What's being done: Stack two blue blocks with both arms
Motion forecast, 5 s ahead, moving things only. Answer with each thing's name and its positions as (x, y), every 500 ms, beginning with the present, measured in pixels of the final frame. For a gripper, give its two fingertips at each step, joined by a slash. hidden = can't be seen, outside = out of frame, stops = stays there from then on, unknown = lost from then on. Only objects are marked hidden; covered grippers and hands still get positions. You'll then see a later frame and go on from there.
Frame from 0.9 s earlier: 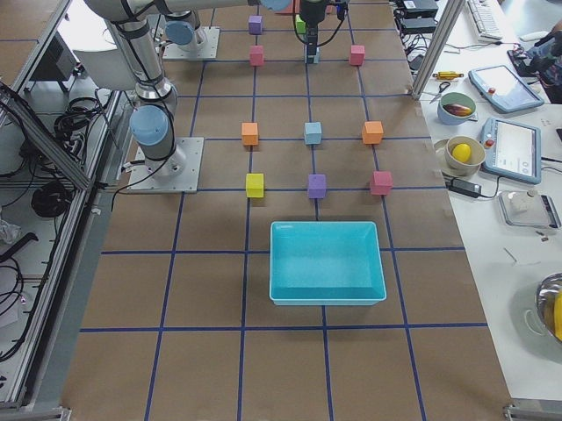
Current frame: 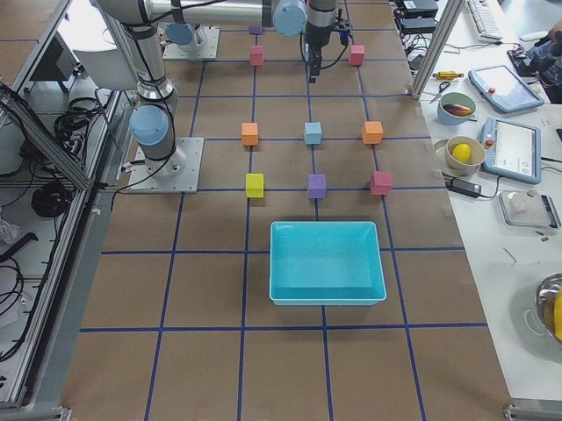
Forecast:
light blue block: (313, 133) (313, 133) (312, 133) (311, 130) (305, 109) (278, 95) (254, 86) (250, 89) stops
light blue block: (312, 54) (312, 54) (312, 54) (312, 54) hidden hidden (312, 53) (313, 46) (304, 45) (289, 49) (274, 52)
left gripper: (313, 83)/(313, 75) (319, 112)/(318, 103) (321, 134)/(320, 125) (313, 134)/(313, 126) (306, 111)/(306, 104) (279, 99)/(279, 92) (255, 90)/(256, 83) (251, 91)/(253, 85) (262, 85)/(263, 78) (280, 72)/(281, 65) (299, 59)/(300, 52)
right gripper: outside outside (309, 32)/(309, 24) (313, 48)/(313, 41) (313, 56)/(313, 48) (313, 56)/(313, 49) (313, 54)/(313, 48) (313, 48)/(313, 42) (305, 47)/(305, 41) (289, 51)/(289, 44) (273, 54)/(273, 48)

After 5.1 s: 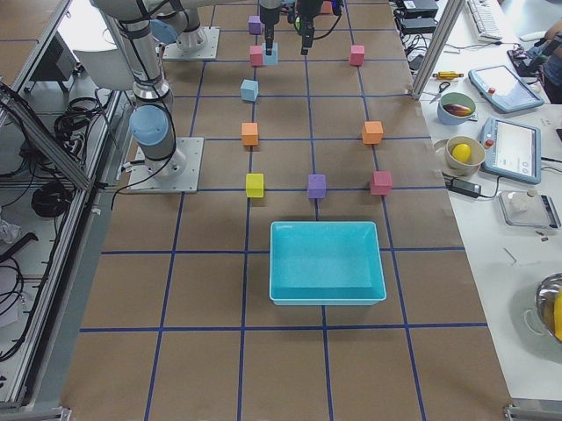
light blue block: (270, 54) (261, 62) (253, 71) (248, 77) stops
right gripper: (269, 55)/(269, 49) (260, 64)/(260, 58) (252, 74)/(252, 67) (248, 79)/(248, 72) outside outside outside outside outside outside outside

